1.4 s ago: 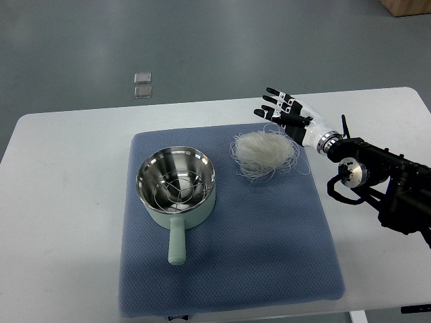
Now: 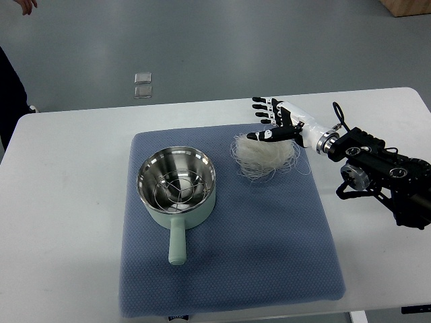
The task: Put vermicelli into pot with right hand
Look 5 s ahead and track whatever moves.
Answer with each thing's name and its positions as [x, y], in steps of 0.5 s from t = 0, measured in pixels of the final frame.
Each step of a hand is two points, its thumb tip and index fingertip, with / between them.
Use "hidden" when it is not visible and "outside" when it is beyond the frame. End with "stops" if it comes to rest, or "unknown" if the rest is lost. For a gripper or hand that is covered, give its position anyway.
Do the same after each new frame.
white vermicelli bundle: [265, 153] [265, 153] [265, 153] [263, 153] [263, 153] [254, 132] [234, 108] [192, 107] [168, 142] [161, 166] [167, 176]
right robot hand: [247, 136]/[253, 99] [258, 152]/[249, 111] [269, 162]/[253, 122] [270, 166]/[254, 131] [266, 154]/[262, 132] [258, 130]/[254, 107] [241, 104]/[236, 80] [202, 102]/[194, 74] [174, 137]/[158, 112] [167, 163]/[143, 147] [170, 170]/[138, 146]

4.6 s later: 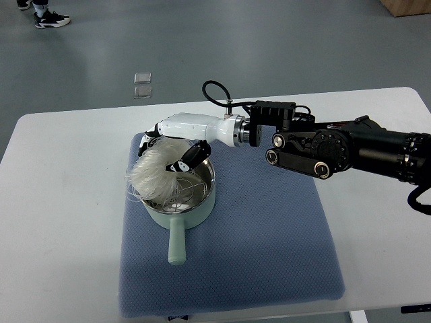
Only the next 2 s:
white vermicelli bundle: [160, 171] [168, 177] [172, 178] stops
right robot hand: [166, 168]/[140, 153] [172, 170]/[137, 144] [177, 159]/[148, 119] [202, 131]/[196, 90] [231, 116]/[239, 85]

